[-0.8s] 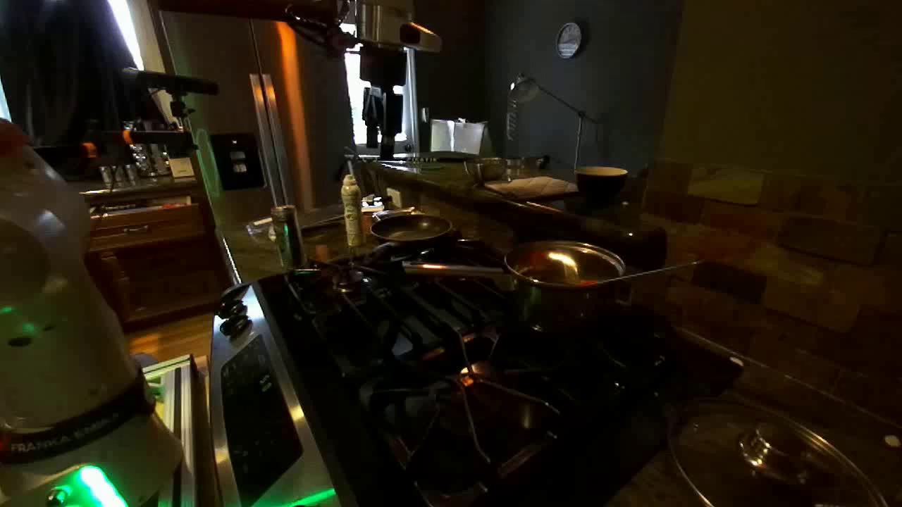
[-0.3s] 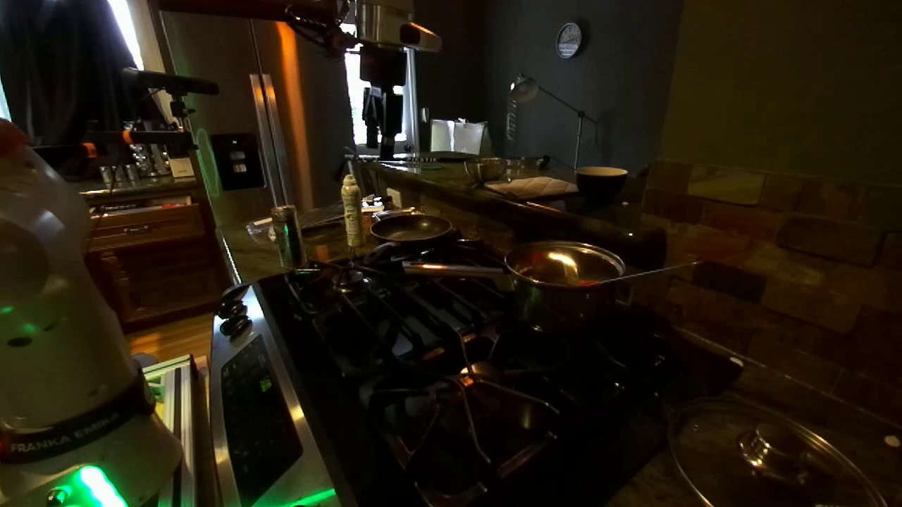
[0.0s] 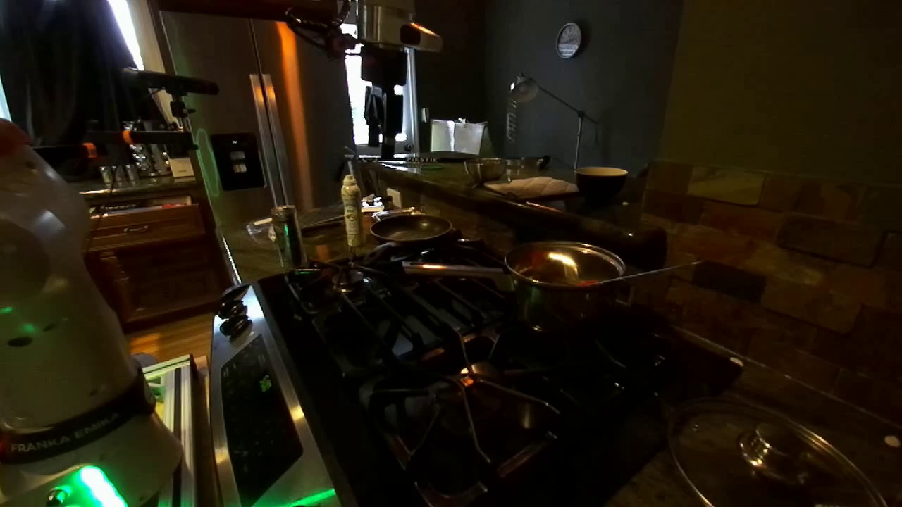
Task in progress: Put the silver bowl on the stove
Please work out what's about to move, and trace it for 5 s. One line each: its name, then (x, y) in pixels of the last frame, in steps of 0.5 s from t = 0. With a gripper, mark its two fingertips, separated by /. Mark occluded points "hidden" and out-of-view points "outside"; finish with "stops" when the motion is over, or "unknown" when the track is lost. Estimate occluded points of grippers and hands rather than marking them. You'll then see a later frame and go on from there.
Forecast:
silver bowl: (485, 170) (485, 170) (485, 170) (485, 170) (485, 170) (485, 170) (485, 170) (485, 170) (481, 146) (474, 126) (455, 155)
gripper: (389, 159)/(376, 148) (426, 142)/(416, 128) (455, 134)/(449, 120) (465, 141)/(466, 126) (469, 159)/(472, 145) (487, 170)/(487, 157) (487, 174)/(488, 166) (487, 175)/(487, 175) (485, 154)/(485, 154) (477, 128)/(477, 127) (447, 155)/(448, 154)

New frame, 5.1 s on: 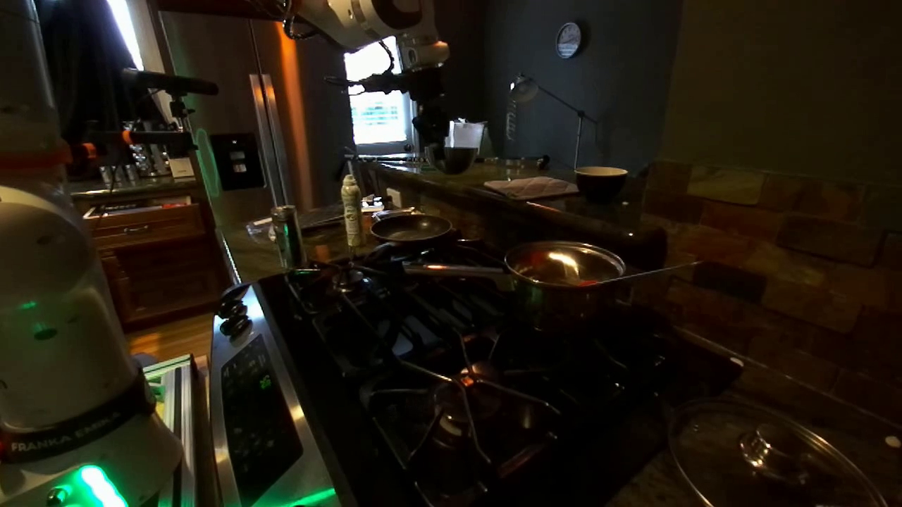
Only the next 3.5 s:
silver bowl: (452, 159) (442, 180) (456, 191) (454, 210) (449, 230) (461, 244) (475, 256) (478, 262)
gripper: (443, 159)/(443, 159) (428, 177)/(429, 176) (440, 186)/(441, 186) (435, 227)/(435, 227) (431, 250)/(432, 250) (443, 251)/(444, 250) (458, 262)/(459, 262) (456, 264)/(466, 260)

